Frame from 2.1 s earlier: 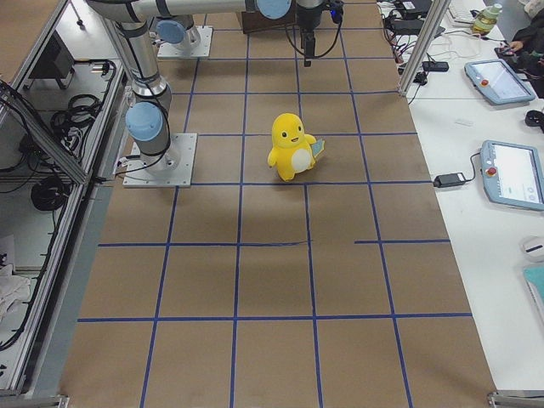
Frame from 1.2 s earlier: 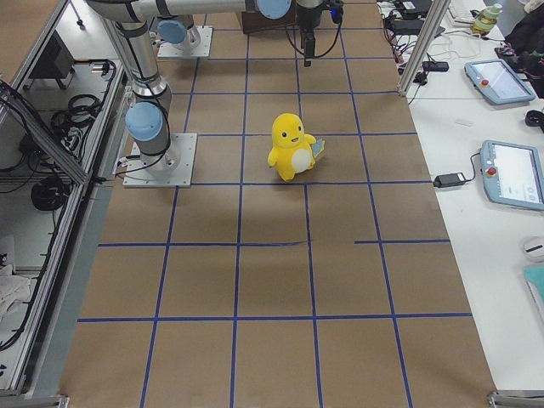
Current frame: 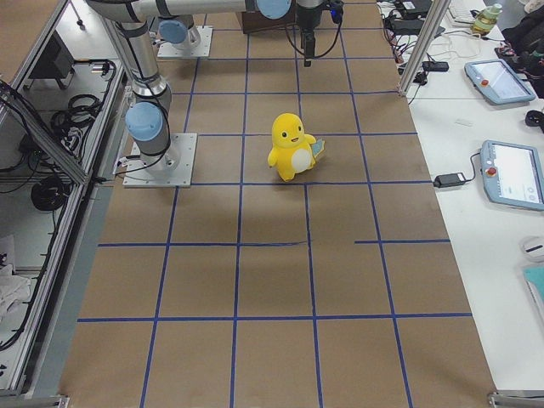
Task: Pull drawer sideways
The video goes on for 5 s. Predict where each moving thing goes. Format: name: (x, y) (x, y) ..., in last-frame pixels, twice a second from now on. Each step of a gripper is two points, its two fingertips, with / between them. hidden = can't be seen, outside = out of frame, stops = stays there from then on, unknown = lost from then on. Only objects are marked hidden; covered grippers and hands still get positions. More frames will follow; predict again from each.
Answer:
robot's left gripper: outside outside outside outside/(291, 6) outside/(293, 8) outside/(294, 6) outside/(292, 7) outside/(289, 6) outside/(286, 4) stops

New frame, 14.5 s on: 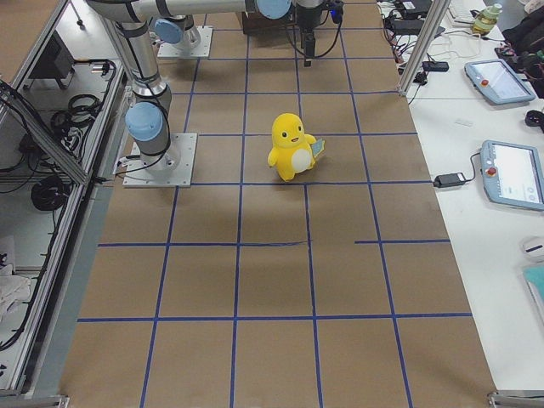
robot's left gripper: (284, 4)/(284, 7) (284, 5)/(284, 9) (285, 6)/(286, 9) (286, 6)/(286, 10) (287, 8)/(288, 12) (288, 9)/(288, 13) (289, 10)/(289, 14) (289, 12)/(289, 15) (290, 8)/(290, 19) (289, 1)/(292, 21) outside/(300, 10)

